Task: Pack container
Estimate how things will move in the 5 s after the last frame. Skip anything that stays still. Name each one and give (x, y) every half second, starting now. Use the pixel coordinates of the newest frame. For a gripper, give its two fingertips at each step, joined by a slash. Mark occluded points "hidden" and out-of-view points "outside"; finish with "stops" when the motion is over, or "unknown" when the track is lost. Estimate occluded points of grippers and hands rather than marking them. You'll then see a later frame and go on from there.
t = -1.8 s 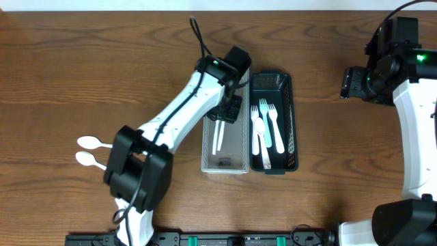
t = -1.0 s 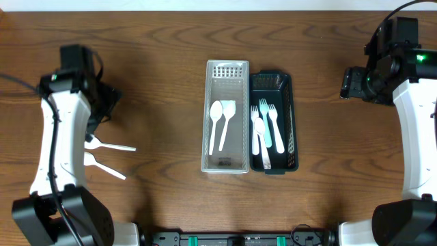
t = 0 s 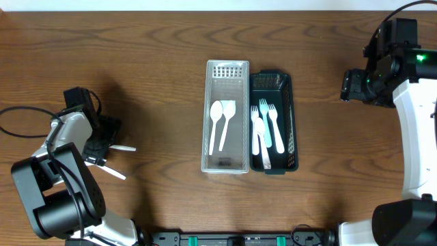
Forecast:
white plastic spoon: (104, 144) (105, 144) (114, 142) (177, 123) (203, 122) (216, 126) (229, 131) stops
white plastic spoon: (99, 165) (99, 165) (99, 165) (99, 165) (99, 165) (99, 165) (99, 165) (99, 165) (99, 164) (100, 164) (106, 153)
robot's left gripper: (103, 159)/(115, 131) (108, 146)/(108, 145) (114, 148)/(114, 148) (169, 111)/(169, 111) (230, 126)/(232, 127) (186, 104)/(208, 106) (61, 133)/(80, 105) (84, 170)/(96, 143) (94, 173)/(106, 149) (100, 166)/(104, 157) (105, 167)/(106, 166)

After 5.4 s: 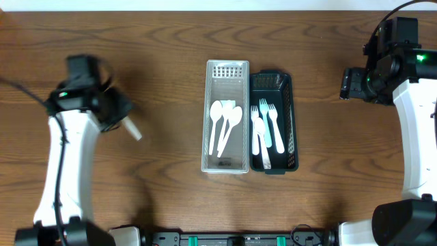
white plastic spoon: (122, 115) (194, 115) (225, 123) (226, 128) stops
robot's left gripper: (118, 113)/(119, 112) (212, 100)/(213, 100) (213, 108)/(237, 117) (126, 25)/(166, 20) (80, 25)/(122, 22) (78, 77)/(123, 73) (88, 125)/(129, 119) (100, 150)/(138, 146) (104, 167)/(141, 164) stops
robot's right gripper: (344, 90)/(374, 94) (344, 89)/(374, 94) (343, 89)/(375, 94) (345, 23)/(384, 29) (336, 26)/(374, 30) (343, 76)/(384, 79) (332, 135)/(372, 137) (330, 149)/(369, 152) (336, 158)/(377, 162) (330, 133)/(371, 134) (320, 138)/(359, 135)

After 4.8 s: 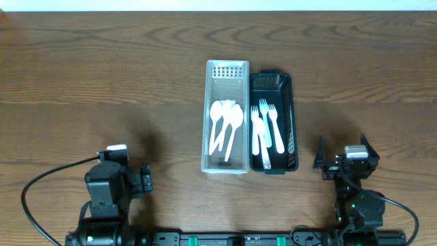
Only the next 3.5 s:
robot's left gripper: (105, 168)/(141, 165) (105, 168)/(141, 165) (105, 168)/(141, 165) (105, 168)/(141, 165) (96, 168)/(136, 162) (94, 141)/(133, 134) (111, 140)/(148, 138) (113, 140)/(149, 138)

